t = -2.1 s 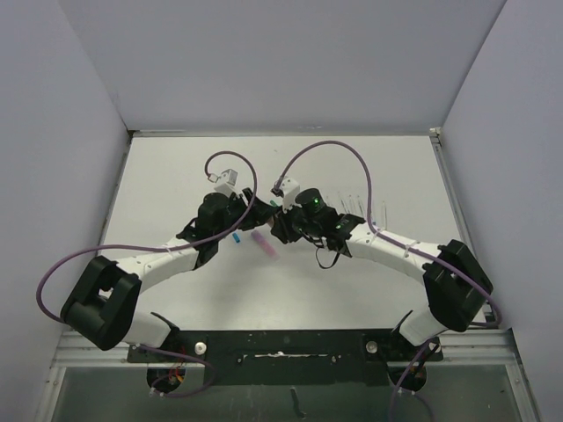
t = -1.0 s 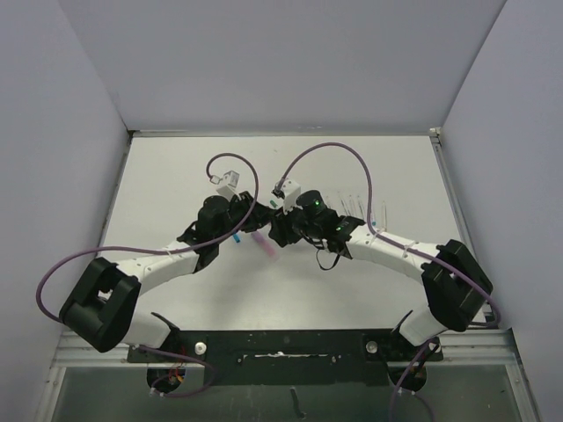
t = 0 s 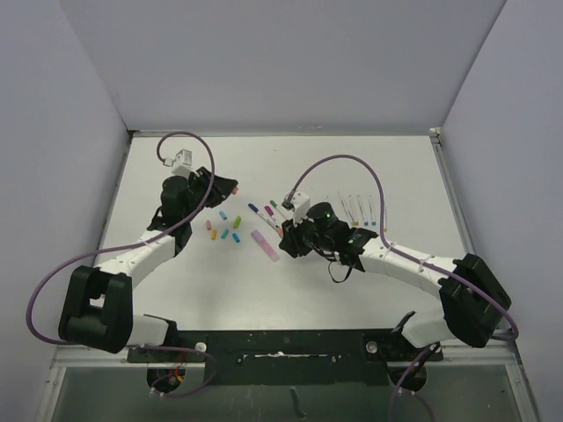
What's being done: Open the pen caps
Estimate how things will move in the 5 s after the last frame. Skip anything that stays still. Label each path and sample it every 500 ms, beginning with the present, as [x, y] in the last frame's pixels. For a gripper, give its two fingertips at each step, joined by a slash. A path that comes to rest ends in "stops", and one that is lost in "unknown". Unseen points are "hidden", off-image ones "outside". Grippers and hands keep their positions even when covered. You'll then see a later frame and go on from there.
orange highlighter cap: [234, 190] [227, 205] [220, 214] [215, 213] [211, 213] [211, 212] [211, 211] [211, 211] [211, 211] hidden hidden
robot's left gripper: [234, 183]/[237, 182] [227, 203]/[230, 201] [219, 208]/[222, 206] [212, 212]/[216, 210] [210, 211]/[216, 209] [205, 210]/[217, 206] [200, 196]/[215, 190] [200, 208]/[223, 198] [204, 208]/[225, 198] stops
robot's right gripper: [281, 245]/[285, 242] [298, 224]/[303, 221] [306, 214]/[311, 212] [308, 212]/[313, 211] [308, 215]/[313, 213] [312, 214]/[317, 212] [311, 211]/[320, 209] [309, 210]/[325, 206] [288, 207]/[303, 199] [283, 218]/[294, 211] [283, 220]/[291, 215]

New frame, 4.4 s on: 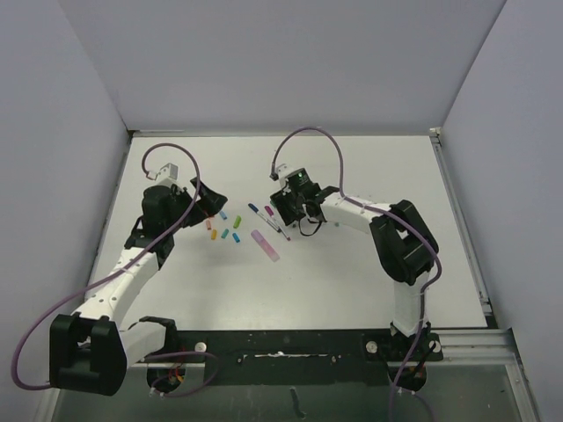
dark green pen cap: [274, 204] [275, 203] [276, 202] [286, 206] hidden hidden hidden hidden hidden hidden [235, 192]
white pen body with green tip: [285, 216] [286, 215] [287, 214] [296, 220] hidden hidden hidden hidden [284, 228] [285, 226] [297, 239]
robot's left gripper: [204, 208]/[225, 198] [205, 208]/[225, 197] [204, 206]/[225, 196] [228, 210]/[247, 201] [248, 209]/[266, 200] [258, 205]/[270, 199] [263, 200]/[266, 198] [267, 200]/[268, 200] [277, 205]/[278, 204] [275, 202]/[276, 202] [236, 184]/[237, 183]
robot's right gripper: [283, 217]/[294, 210] [284, 220]/[292, 215] [287, 216]/[287, 215] [295, 221]/[296, 221] [277, 224]/[278, 223] [272, 224]/[273, 222] [270, 224]/[272, 223] [269, 227]/[276, 221] [271, 224]/[274, 221] [272, 222]/[274, 220] [285, 237]/[287, 235]

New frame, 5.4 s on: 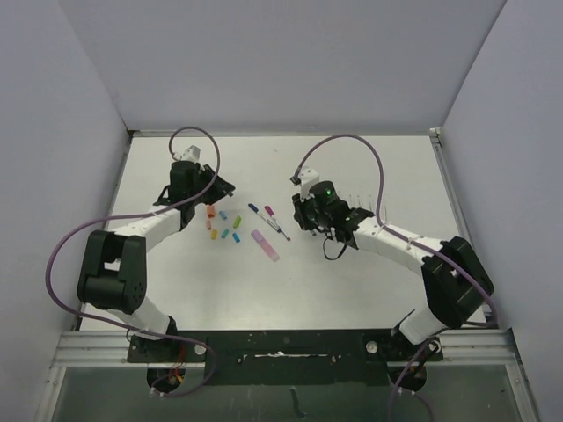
dark green pen cap: [230, 193] [229, 201] [228, 206] [228, 207] [228, 207] [228, 207] [228, 207] [228, 207] [228, 207] hidden hidden
robot's left gripper: [232, 188]/[233, 187] [227, 198]/[229, 198] [227, 202]/[229, 202] [225, 203]/[232, 201] [215, 188]/[228, 184] [210, 203]/[232, 194] [213, 204]/[235, 195] [213, 204]/[234, 194] [214, 206]/[234, 197] [213, 205]/[234, 196] [238, 212]/[256, 205]
robot's right gripper: [296, 216]/[298, 215] [305, 205]/[307, 204] [302, 208]/[304, 208] [299, 209]/[301, 208] [296, 210]/[302, 208] [290, 210]/[306, 203] [273, 219]/[291, 207] [280, 232]/[292, 223] [281, 237]/[289, 231] [284, 234]/[284, 233] [290, 228]/[291, 228]

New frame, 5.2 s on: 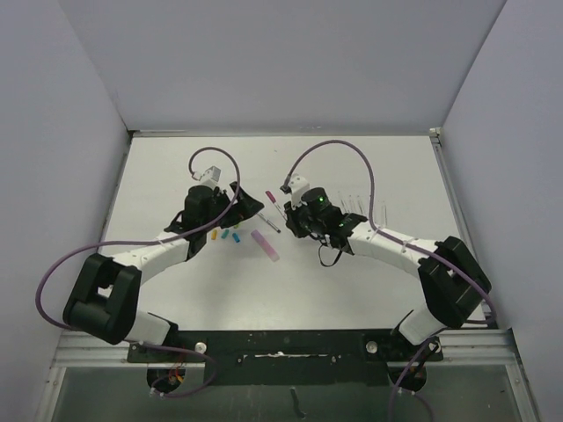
magenta pen cap: [270, 196] hidden hidden hidden hidden hidden hidden hidden hidden hidden [225, 222]
white pen body with magenta tip: [282, 213] [275, 222] [275, 223] [276, 226] [282, 230] [287, 225] [292, 225] [297, 227] stops
robot's left gripper: [245, 212]/[262, 205] [257, 208]/[271, 202] [266, 202]/[267, 201] [272, 204]/[273, 204] [279, 205]/[280, 204] [280, 200]/[281, 200] [277, 200]/[278, 200] [234, 177]/[235, 176] [227, 197]/[228, 196] [225, 205]/[226, 205] [224, 215]/[225, 214]
robot's right gripper: [287, 224]/[288, 224] [278, 231]/[279, 231] [275, 232]/[276, 231] [269, 232]/[279, 224] [275, 222]/[276, 222] [276, 221]/[278, 220] [277, 219]/[278, 218] [287, 235]/[289, 234] [297, 221]/[299, 220] [296, 222]/[298, 221] [293, 223]/[299, 220]

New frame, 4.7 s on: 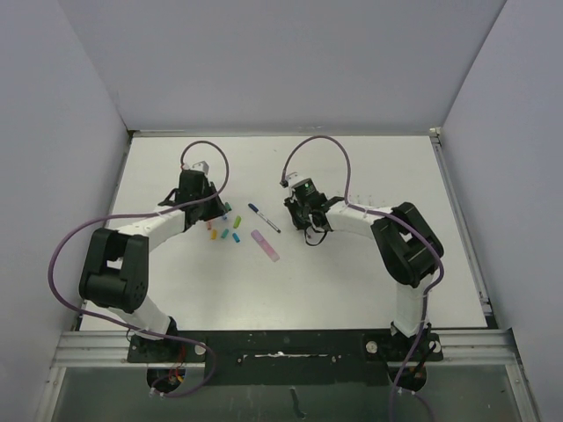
robot's left gripper: [224, 210]/[226, 210] [222, 220]/[225, 219] [219, 226]/[226, 224] [200, 214]/[225, 206] [196, 211]/[221, 202] [197, 211]/[222, 202] [222, 218]/[243, 209] [244, 211]/[261, 203] [252, 207]/[261, 203] [261, 200]/[261, 200] [264, 201]/[265, 201]
robot's right gripper: [295, 222]/[297, 221] [291, 223]/[300, 219] [275, 220]/[286, 212] [267, 224]/[278, 216] [266, 224]/[273, 218] [269, 222]/[269, 221] [273, 226]/[274, 225] [268, 226]/[269, 225] [267, 225]/[268, 224] [267, 226]/[268, 225] [261, 230]/[271, 222]

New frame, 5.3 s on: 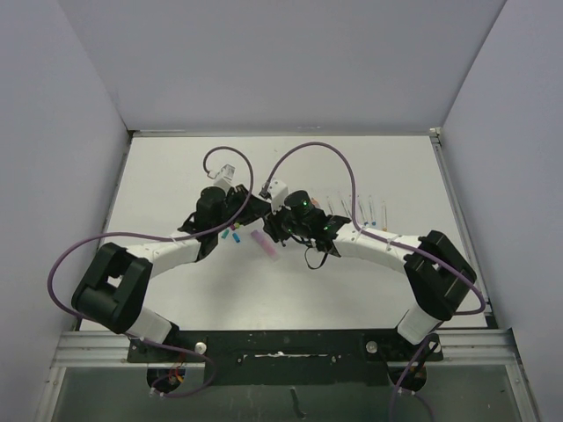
white pen body with blue tip: [275, 230] [281, 228] [285, 230] [291, 227] hidden hidden hidden hidden [289, 221] hidden hidden
robot's left gripper: [272, 206]/[273, 205] [272, 206]/[273, 205] [272, 193]/[273, 193] [235, 182]/[236, 181] [236, 206]/[237, 206] [238, 202]/[240, 201] [235, 203]/[241, 201] [229, 198]/[241, 194] [219, 193]/[242, 185] [217, 202]/[239, 193] [210, 208]/[231, 197]
robot's right gripper: [264, 229]/[269, 224] [270, 225]/[271, 223] [271, 216]/[273, 215] [283, 232]/[285, 231] [286, 224]/[288, 223] [285, 223]/[287, 222] [282, 221]/[283, 220] [278, 221]/[284, 218] [278, 221]/[291, 214] [261, 230]/[276, 218] [258, 250]/[271, 237]

